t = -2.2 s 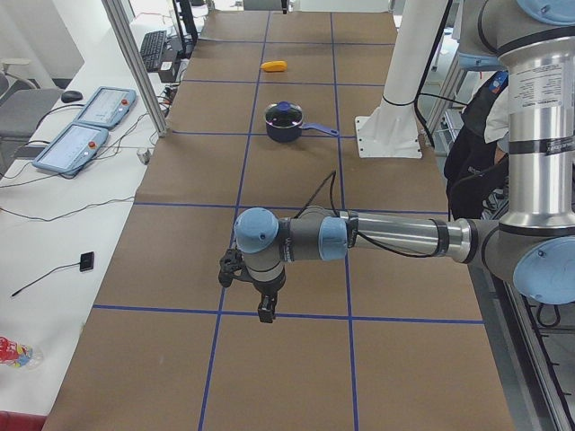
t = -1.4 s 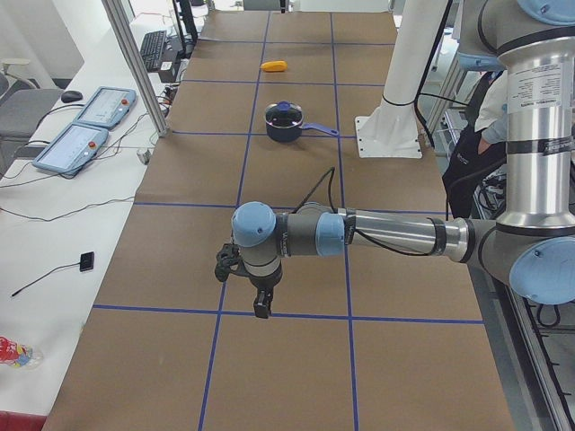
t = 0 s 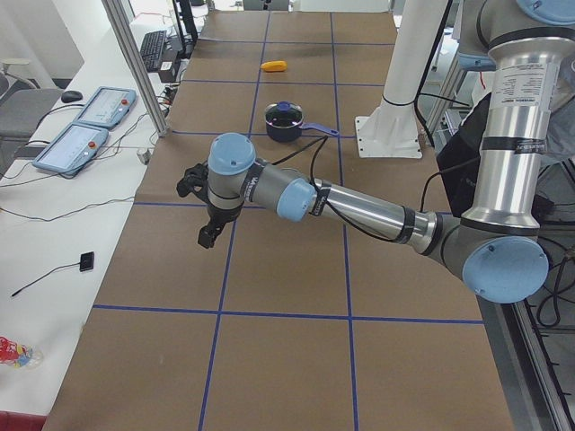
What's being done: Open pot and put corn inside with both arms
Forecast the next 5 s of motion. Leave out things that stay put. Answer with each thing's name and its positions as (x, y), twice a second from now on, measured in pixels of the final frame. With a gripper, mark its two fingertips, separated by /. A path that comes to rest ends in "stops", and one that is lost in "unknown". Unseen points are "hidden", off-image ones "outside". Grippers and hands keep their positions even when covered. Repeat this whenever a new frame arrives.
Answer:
robot's left gripper: (211, 246)/(231, 221) (223, 200)/(236, 177) (254, 154)/(259, 136) (271, 125)/(274, 111) (281, 111)/(281, 97) (283, 109)/(281, 96) (285, 112)/(282, 100) (286, 115)/(284, 102) (285, 114)/(284, 104) (285, 112)/(284, 102) (289, 113)/(290, 103)

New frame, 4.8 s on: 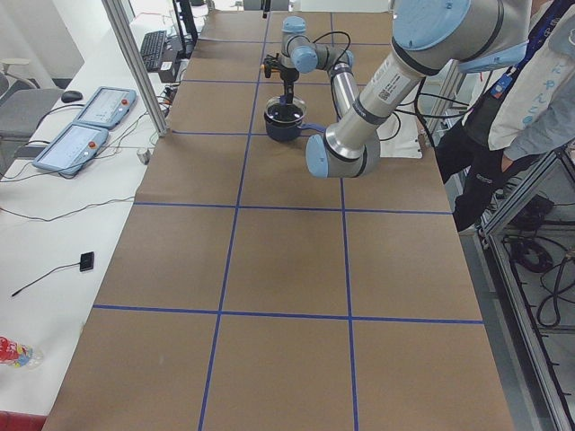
glass lid with blue knob: (286, 108) (288, 130) (292, 163) (297, 202) (299, 219) (300, 228) (301, 237) stops
robot's left gripper: (287, 109)/(287, 100) (288, 127)/(291, 117) (290, 162)/(295, 151) (296, 209)/(303, 198) (299, 238)/(306, 225) (298, 240)/(306, 227) (295, 241)/(306, 223) (271, 247)/(283, 226) (258, 276)/(271, 251) (258, 308)/(269, 278) (259, 312)/(270, 281)
robot's right gripper: (266, 20)/(264, 12) (266, 20)/(264, 12) (266, 21)/(264, 13) (267, 21)/(265, 13) (267, 21)/(265, 13) (267, 21)/(265, 13) (267, 22)/(265, 14) (267, 23)/(264, 15) (267, 24)/(265, 16) (269, 32)/(267, 25) (270, 54)/(269, 46)

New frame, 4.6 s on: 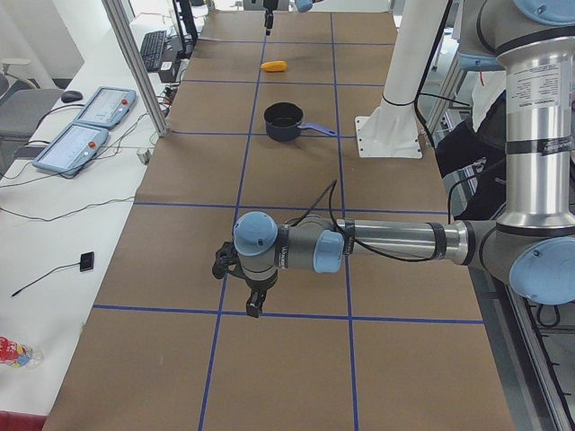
yellow corn cob: (274, 66) (274, 66) (274, 66) (274, 66) (271, 66) (269, 68) (273, 83) (277, 97) (281, 106) (284, 111) (284, 115)
robot's right gripper: (269, 37)/(268, 29) (270, 60)/(269, 51) (269, 68)/(269, 59) (273, 70)/(272, 62) (274, 73)/(273, 69) (268, 72)/(267, 69) (261, 80)/(261, 77) (271, 101)/(273, 98) (280, 115)/(282, 111) (281, 118)/(285, 111) (276, 114)/(281, 103)

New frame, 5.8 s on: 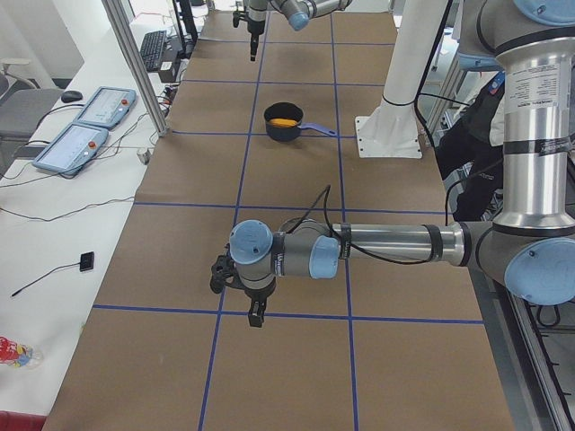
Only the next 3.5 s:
robot's left gripper: (260, 320)/(267, 288) (261, 324)/(267, 292) (265, 331)/(272, 298) stops
robot's right gripper: (254, 64)/(255, 54) (258, 30)/(256, 20) (281, 18)/(278, 9) (292, 18)/(290, 9) stops

